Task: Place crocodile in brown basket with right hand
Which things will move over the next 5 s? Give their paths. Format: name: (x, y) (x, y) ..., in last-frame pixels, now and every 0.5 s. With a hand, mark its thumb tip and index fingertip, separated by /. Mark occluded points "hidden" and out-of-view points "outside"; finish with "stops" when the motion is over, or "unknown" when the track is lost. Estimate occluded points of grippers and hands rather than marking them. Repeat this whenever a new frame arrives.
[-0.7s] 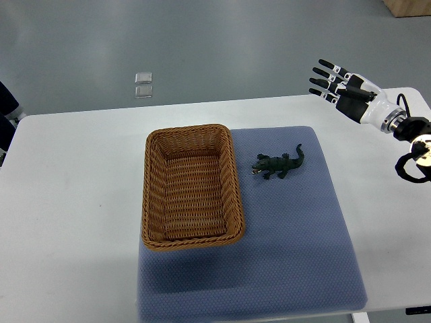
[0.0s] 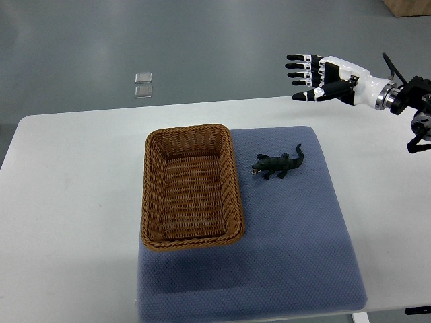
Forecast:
dark green toy crocodile: (277, 164) (277, 164) (277, 164) (277, 164) (277, 164) (278, 164) (278, 164) (277, 163) (277, 160) (277, 147) (274, 130)
white and black robot hand: (294, 98)/(293, 83) (286, 129)/(263, 101) (287, 155)/(247, 123) (296, 167)/(253, 143) (294, 172)/(254, 148) (291, 174)/(254, 152) (288, 176)/(257, 157) (287, 173)/(259, 156) (286, 169)/(259, 153) (285, 157)/(261, 142) (280, 142)/(260, 126)

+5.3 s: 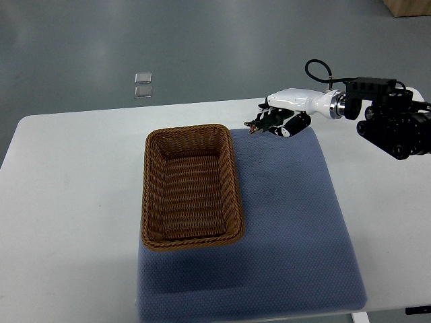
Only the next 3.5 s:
dark green toy crocodile: (272, 120) (234, 109) (184, 163) (181, 180) (197, 209) stops
white and black robot hand: (277, 133)/(259, 115) (240, 122)/(220, 106) (197, 168)/(168, 162) (192, 187)/(163, 182) (212, 179)/(161, 152) (225, 132)/(197, 85) (266, 120)/(240, 82) (306, 108)/(283, 79)

